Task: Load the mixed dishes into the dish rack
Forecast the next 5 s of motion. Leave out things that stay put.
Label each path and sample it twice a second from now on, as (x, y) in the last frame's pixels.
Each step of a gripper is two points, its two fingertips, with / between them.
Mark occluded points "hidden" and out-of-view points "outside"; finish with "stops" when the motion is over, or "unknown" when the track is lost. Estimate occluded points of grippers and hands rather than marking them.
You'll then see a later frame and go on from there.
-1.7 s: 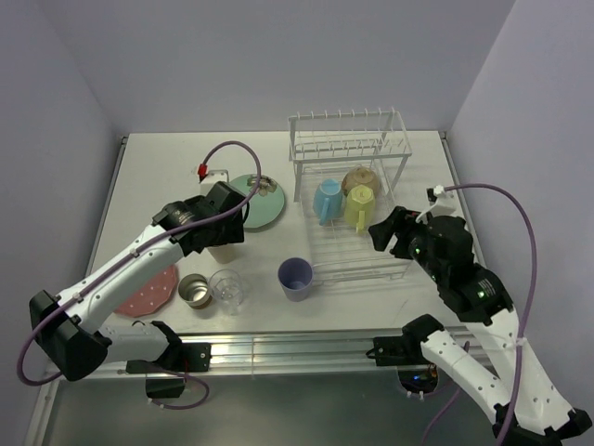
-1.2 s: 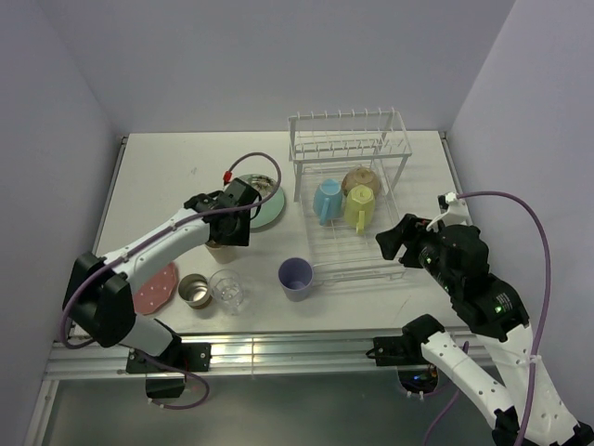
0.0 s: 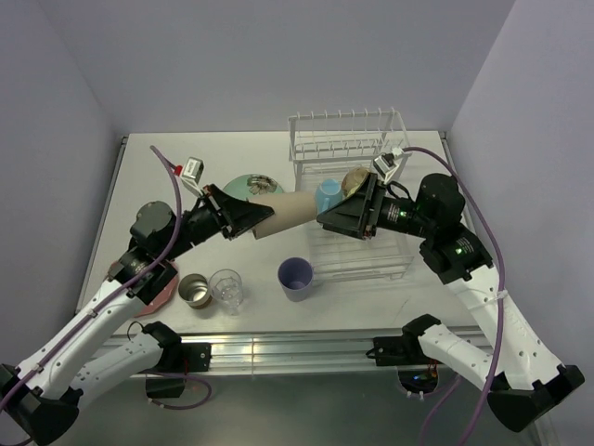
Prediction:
beige cup: (283, 214) (287, 211) (291, 208) (301, 210) (332, 213) (375, 222) (379, 226) (377, 222) (375, 217) stops
yellow-green mug: (359, 207) (359, 207) (359, 207) (359, 207) (359, 207) (359, 207) (358, 207) (354, 205) (349, 201) stops
robot's left gripper: (271, 208)/(271, 208) (267, 197)/(267, 197) (278, 207)/(278, 207) (283, 209)/(281, 206) (244, 224)/(260, 205) (264, 270)/(285, 262) (265, 276)/(287, 270) (264, 277)/(286, 272) (261, 283)/(288, 277) (263, 287)/(290, 283) (274, 285)/(287, 284)
robot's right gripper: (318, 216)/(324, 224) (318, 214)/(322, 222) (312, 200)/(314, 209) (312, 200)/(313, 209) (339, 201)/(358, 207) (373, 212)/(400, 216) (372, 218)/(398, 220) (366, 213)/(391, 215) (364, 207)/(388, 210) (362, 206)/(387, 209) (363, 204)/(396, 210)

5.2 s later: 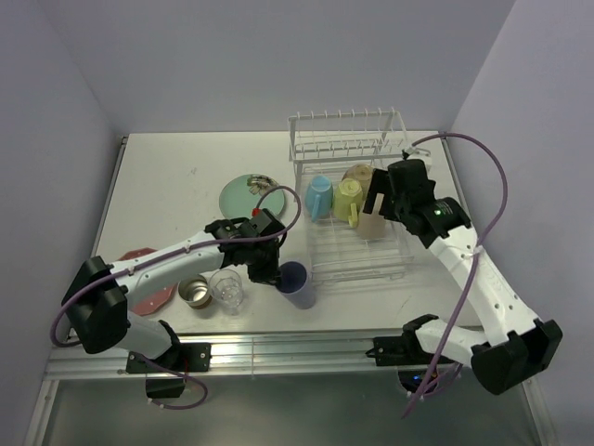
purple cup: (295, 284) (308, 258) (321, 232) (318, 214) (315, 213) (330, 216) (368, 225) (379, 232) (387, 242) (387, 250) (386, 251)
robot's left gripper: (280, 283)/(280, 283) (288, 239)/(289, 239) (306, 234)/(306, 234) (300, 211)/(300, 211) (299, 217)/(299, 217) (281, 219)/(289, 204) (199, 253)/(230, 235) (193, 263)/(224, 250) (201, 270)/(230, 261) (208, 269)/(236, 264) (215, 271)/(235, 269)
robot's right gripper: (371, 203)/(404, 210) (349, 216)/(379, 220) (338, 221)/(351, 224) (342, 226)/(340, 229) (342, 210)/(336, 213) (342, 194)/(348, 198) (371, 218)/(395, 224) (379, 220)/(405, 225) (381, 232)/(406, 236) (378, 239)/(403, 242) (373, 239)/(406, 244)

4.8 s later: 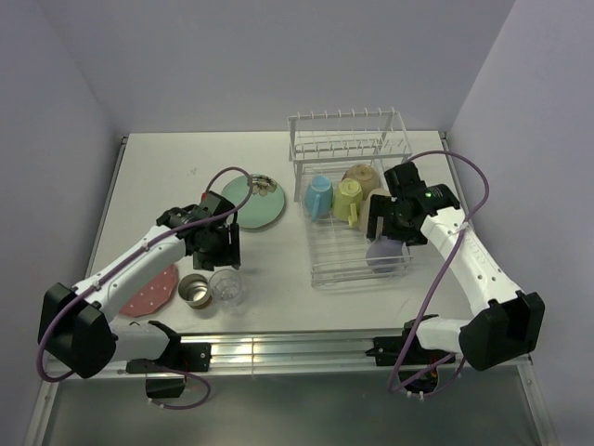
clear drinking glass: (226, 290) (226, 290) (226, 290) (226, 290) (230, 290) (244, 269) (273, 242) (292, 223) (293, 209) (290, 208) (297, 209)
robot's left gripper: (214, 268)/(237, 266) (211, 271)/(238, 270) (209, 270)/(236, 268) (208, 273)/(233, 271) (212, 279)/(233, 278) (227, 277)/(227, 276) (262, 234)/(262, 233) (281, 232)/(282, 231) (283, 219)/(283, 219) (283, 219)/(283, 218) (274, 239)/(277, 217)
robot's right gripper: (373, 239)/(406, 244) (373, 239)/(406, 244) (373, 239)/(407, 244) (373, 239)/(406, 244) (372, 239)/(406, 244) (371, 234)/(404, 239) (336, 227)/(359, 233) (321, 223)/(328, 231) (314, 217)/(317, 226) (299, 208)/(299, 218) (297, 209)/(301, 218)

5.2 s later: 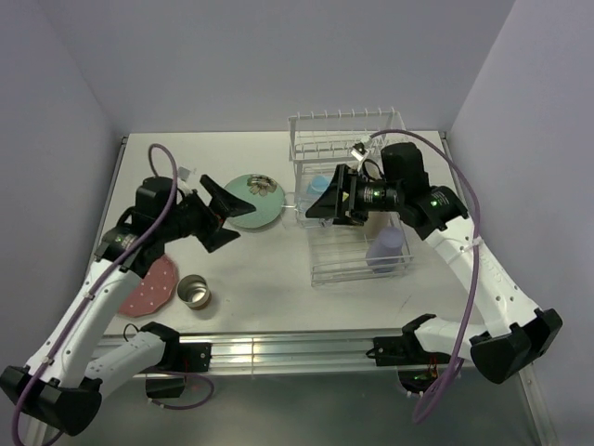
clear drinking glass: (305, 210) (354, 229) (354, 239) stops
metal cup with brown band: (194, 292) (194, 292) (194, 292) (194, 292) (194, 292) (200, 284) (231, 241) (263, 233) (263, 223) (261, 230) (259, 232)
robot's left gripper: (239, 233)/(254, 208) (195, 248)/(221, 226) (192, 268)/(220, 247) (195, 284)/(223, 262) (196, 285)/(222, 262) (210, 280)/(217, 274) (234, 230)/(234, 230) (253, 225)/(253, 225) (250, 217)/(250, 217) (248, 226)/(248, 226) (247, 224)/(246, 224)
robot's right gripper: (308, 213)/(323, 219) (341, 235)/(366, 237) (342, 244)/(366, 242) (334, 247)/(366, 243) (331, 226)/(365, 223) (345, 210)/(380, 209) (316, 230)/(345, 227) (290, 243)/(303, 244) (275, 230)/(285, 234) (268, 222)/(274, 229) (265, 219)/(269, 227)

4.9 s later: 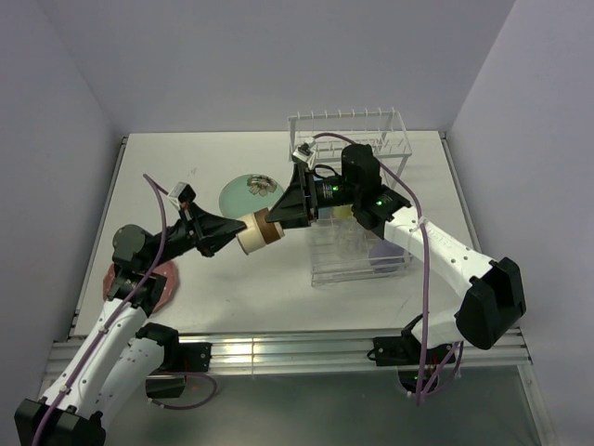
metal cup with brown band: (259, 230) (274, 240) (324, 242) (332, 246) (326, 249) stops
green flower plate: (251, 201) (251, 201) (251, 201) (251, 201) (251, 201) (252, 200) (254, 199) (242, 208) (230, 218) (222, 231) (222, 243)
robot's left gripper: (246, 224)/(246, 224) (246, 256)/(250, 225) (233, 271)/(248, 241) (230, 261)/(251, 237) (232, 249)/(250, 225) (226, 235)/(240, 212) (231, 218)/(236, 211) (229, 204)/(229, 204) (204, 228)/(204, 228) (195, 239)/(195, 239) (196, 253)/(196, 253)
robot's right gripper: (265, 219)/(269, 227) (277, 230)/(294, 233) (318, 236)/(342, 235) (324, 240)/(349, 237) (321, 238)/(346, 234) (317, 238)/(349, 233) (325, 230)/(359, 227) (328, 226)/(362, 224) (296, 231)/(326, 229) (263, 258)/(290, 241) (232, 289)/(254, 258)

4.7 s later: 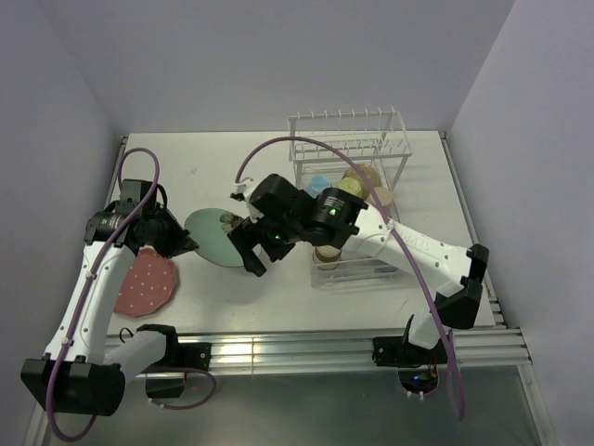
green flower plate: (221, 238) (223, 247) (231, 250) (245, 253) (243, 251) (279, 144) (321, 95) (323, 106) (320, 113) (314, 115) (307, 115)
robot's left gripper: (196, 245)/(196, 245) (197, 257)/(198, 257) (205, 263)/(205, 263) (214, 260)/(214, 260) (177, 191)/(201, 164) (162, 242)/(187, 213) (176, 261)/(200, 233) (180, 260)/(204, 233) (183, 261)/(206, 235) stops
robot's right gripper: (247, 268)/(272, 243) (230, 299)/(250, 266) (228, 287)/(244, 260) (240, 275)/(240, 275) (250, 273)/(252, 271) (270, 164)/(273, 163) (327, 97)/(330, 97) (323, 110)/(325, 110) (318, 114)/(321, 114) (313, 116)/(315, 116) (297, 113)/(309, 111)

